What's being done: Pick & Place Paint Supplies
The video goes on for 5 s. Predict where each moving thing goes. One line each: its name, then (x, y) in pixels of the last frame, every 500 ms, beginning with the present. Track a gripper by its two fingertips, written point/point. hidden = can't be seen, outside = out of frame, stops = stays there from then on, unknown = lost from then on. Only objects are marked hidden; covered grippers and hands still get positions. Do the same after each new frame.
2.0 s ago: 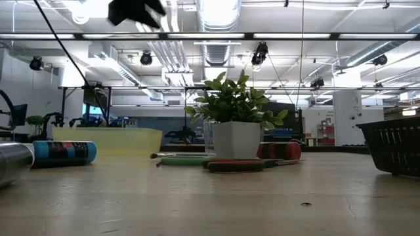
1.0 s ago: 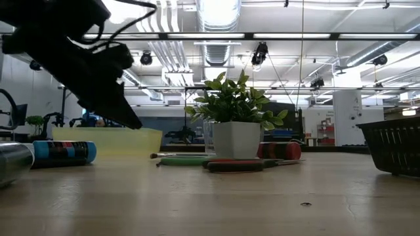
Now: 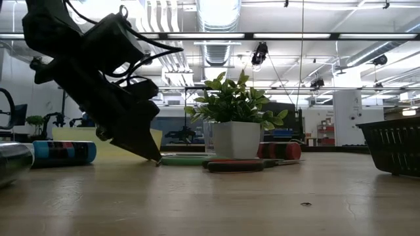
small paintbrush with brown bristles: (183, 155) (187, 112) (192, 69) (204, 42) hidden hidden hidden hidden hidden hidden hidden
robot's left gripper: (152, 159)/(159, 160) (152, 158)/(153, 158) (141, 57)/(141, 57) (204, 44)/(204, 44) (229, 90)/(229, 90) (227, 101)/(227, 101) (224, 101)/(229, 99) (213, 71)/(221, 66) (154, 68)/(163, 62) (151, 105)/(164, 100) (155, 137)/(167, 132)

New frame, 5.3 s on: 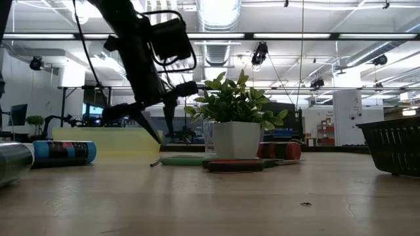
thin dark paintbrush: (158, 161) (158, 161) (158, 161) (158, 161) (158, 161) (161, 150) (166, 132) (179, 115) (205, 97) (230, 79) (237, 98)
robot's left gripper: (160, 143)/(173, 139) (157, 151)/(170, 148) (158, 149)/(171, 147) (159, 151)/(172, 149) (158, 159)/(168, 158) (160, 160)/(160, 160) (171, 122)/(171, 122) (189, 70)/(189, 70) (208, 29)/(208, 29) (230, 50)/(230, 50) (234, 78)/(234, 78)

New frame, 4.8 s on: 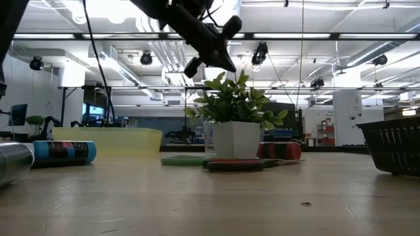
robot's left gripper: (234, 71)/(234, 71) (233, 78)/(234, 78) (229, 78)/(237, 72) (218, 42)/(226, 34) outside outside outside stops
robot's right gripper: outside outside outside outside outside/(323, 8) (326, 83)/(349, 82) (338, 130)/(367, 128) (340, 150)/(370, 148) (348, 152)/(380, 152) (347, 153)/(380, 156) (331, 146)/(360, 151)

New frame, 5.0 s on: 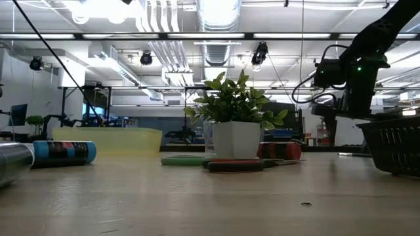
paintbrush with silver ferrule: (356, 155) (356, 155) (356, 155) (356, 155) (356, 155) (337, 123) (304, 71) (259, 45) hidden hidden hidden
robot's left gripper: outside outside outside outside outside outside outside outside (164, 7)/outside stops
robot's right gripper: (331, 146)/(360, 151) (324, 144)/(351, 149) (319, 148)/(345, 151) (322, 153)/(343, 154) (334, 157)/(341, 157) (333, 148)/(333, 148) (296, 67)/(296, 67) (237, 47)/(237, 47) (219, 95)/(219, 95) (224, 106)/(224, 106) (221, 104)/(226, 107)

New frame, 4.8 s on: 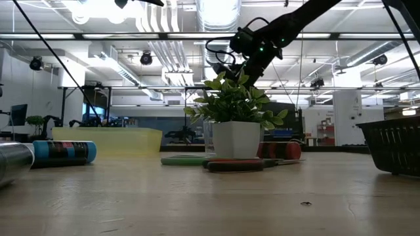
large black-handled brush: (47, 163) (47, 163) (47, 163) (47, 163) (47, 163) (47, 163) (47, 163) (42, 162) (47, 81) (113, 62) (192, 64)
robot's left gripper: (164, 7)/outside (164, 10)/(170, 1) outside outside outside outside outside outside outside (126, 36)/(126, 36) (205, 56)/(205, 56)
robot's right gripper: (223, 106)/(224, 106) (220, 90)/(229, 96) (233, 47)/(241, 57) (250, 23)/(257, 34) (250, 14)/(257, 25) (250, 13)/(257, 25) (250, 13)/(257, 25) (251, 11)/(258, 23) outside/(263, 12) outside/(264, 5) outside

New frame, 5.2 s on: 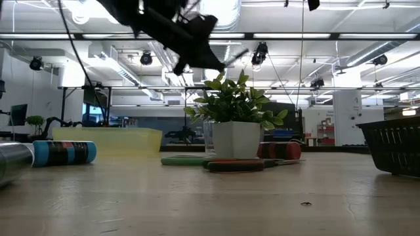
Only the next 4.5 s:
robot's left gripper: (222, 69)/(222, 69) (229, 93)/(229, 93) (227, 95)/(228, 95) (226, 97)/(230, 92) (224, 69)/(228, 65) (210, 29)/(214, 24) (207, 22)/(210, 17) (209, 19)/(212, 14) stops
robot's right gripper: outside outside outside outside outside/(277, 1) (286, 2)/(290, 17) (284, 41)/(291, 55) (295, 91)/(304, 101) (289, 104)/(298, 112) (288, 128)/(299, 134)

